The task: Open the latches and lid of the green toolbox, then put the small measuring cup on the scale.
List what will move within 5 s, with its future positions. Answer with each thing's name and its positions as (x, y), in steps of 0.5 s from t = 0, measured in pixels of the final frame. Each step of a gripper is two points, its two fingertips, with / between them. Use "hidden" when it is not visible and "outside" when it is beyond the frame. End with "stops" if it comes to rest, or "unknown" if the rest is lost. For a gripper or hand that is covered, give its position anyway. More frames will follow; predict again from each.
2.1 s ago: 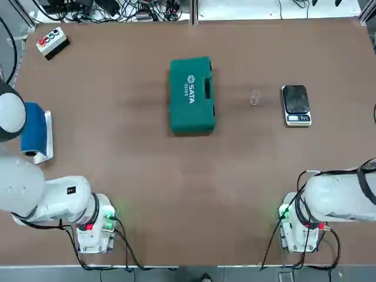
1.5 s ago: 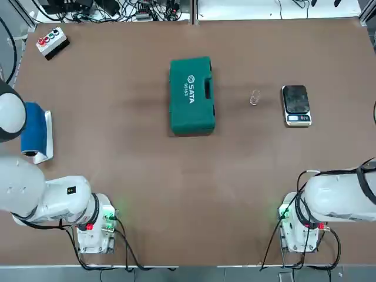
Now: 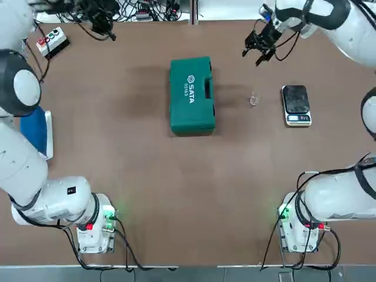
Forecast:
left gripper: (115, 38)/(113, 40) (139, 53)/(137, 55) (149, 69)/(147, 71) (151, 75)/(150, 77) (153, 80)/(152, 83) (155, 85)/(153, 87) (153, 82)/(152, 84) (153, 81)/(151, 83) (152, 80)/(151, 82) (152, 79)/(150, 81) (152, 77)/(151, 79)
right gripper: (243, 56)/(257, 65) (239, 61)/(248, 73) (230, 71)/(236, 84) (222, 75)/(228, 88) (214, 79)/(221, 92) (207, 82)/(214, 94) (207, 82)/(212, 94) (207, 83)/(211, 93) (207, 85)/(209, 91) (207, 85)/(208, 88) (206, 80)/(207, 83)

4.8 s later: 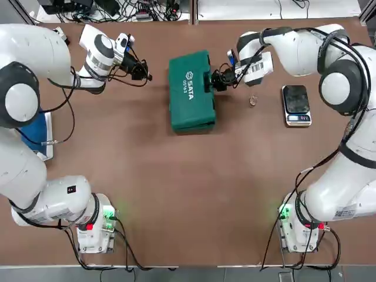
green toolbox: (192, 93) (192, 91) (191, 90) (191, 89) (190, 88) (190, 86) (189, 86) (189, 85) stops
left gripper: (152, 78)/(150, 80) (152, 75)/(151, 78) (152, 75)/(151, 77) (152, 73)/(151, 75) (152, 72)/(151, 75) (152, 72)/(151, 74) (150, 71)/(149, 73) (147, 71)/(146, 73) (149, 71)/(148, 73) (152, 71)/(150, 73) (155, 69)/(154, 71)
right gripper: (207, 82)/(208, 86) (205, 76)/(206, 79) (204, 74)/(205, 78) (202, 73)/(203, 76) (199, 70)/(200, 73) (195, 66)/(196, 70) (190, 62)/(191, 66) (184, 58)/(186, 62) (178, 56)/(179, 59) (171, 54)/(172, 57) (165, 54)/(166, 57)

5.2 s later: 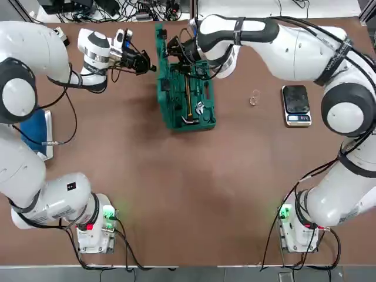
green toolbox: (186, 83) (183, 84) (179, 86) (176, 88) (173, 89) (171, 90) (170, 91) stops
left gripper: (156, 68)/(155, 70) (156, 67)/(155, 69) (151, 69)/(150, 71) (147, 71)/(145, 73) (142, 74)/(141, 76) (137, 76)/(136, 78) (135, 77)/(134, 79) (135, 78)/(134, 80) (134, 79)/(133, 81) (133, 81)/(132, 83) (133, 83)/(132, 85)
right gripper: (163, 54)/(164, 58) (161, 51)/(168, 66) (186, 42)/(196, 56) (211, 33)/(224, 46) (248, 24)/(265, 31) (288, 15)/(310, 16) (304, 14)/(327, 16) (280, 33)/(301, 34) (259, 52)/(278, 54) (252, 75)/(268, 76) (247, 87)/(262, 90)

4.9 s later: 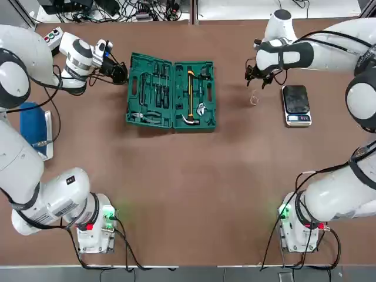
small clear measuring cup: (255, 98) (255, 98) (255, 98) (255, 98) (255, 98) (254, 97) (254, 97) (261, 94) (277, 88) (292, 83) (296, 88)
left gripper: (133, 82)/(132, 85) (134, 86)/(132, 88) (135, 88)/(133, 91) (133, 90)/(132, 92) (132, 89)/(131, 91) (122, 74)/(120, 76) (106, 51)/(104, 53) (91, 35)/(89, 37) (78, 29)/(77, 30) (66, 23)/(64, 23) (64, 22)/(62, 21)
right gripper: (247, 86)/(263, 89) (247, 91)/(259, 93) (246, 94)/(256, 96) (247, 95)/(255, 97) (249, 95)/(253, 97) (250, 95)/(253, 97) (251, 95)/(254, 97) (257, 93)/(260, 94) (274, 87)/(277, 88) (290, 81)/(293, 82) (294, 86)/(297, 87)

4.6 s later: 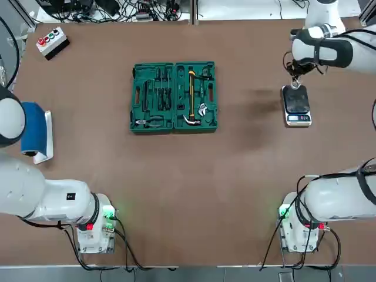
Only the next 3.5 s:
small clear measuring cup: (295, 82) (296, 89) (297, 97) stops
right gripper: (293, 80)/(296, 81) (294, 87)/(297, 88) (295, 94)/(298, 95) (293, 95)/(300, 97) (291, 95)/(301, 98) (294, 79)/(307, 80) (299, 59)/(316, 58) (304, 38)/(324, 36)

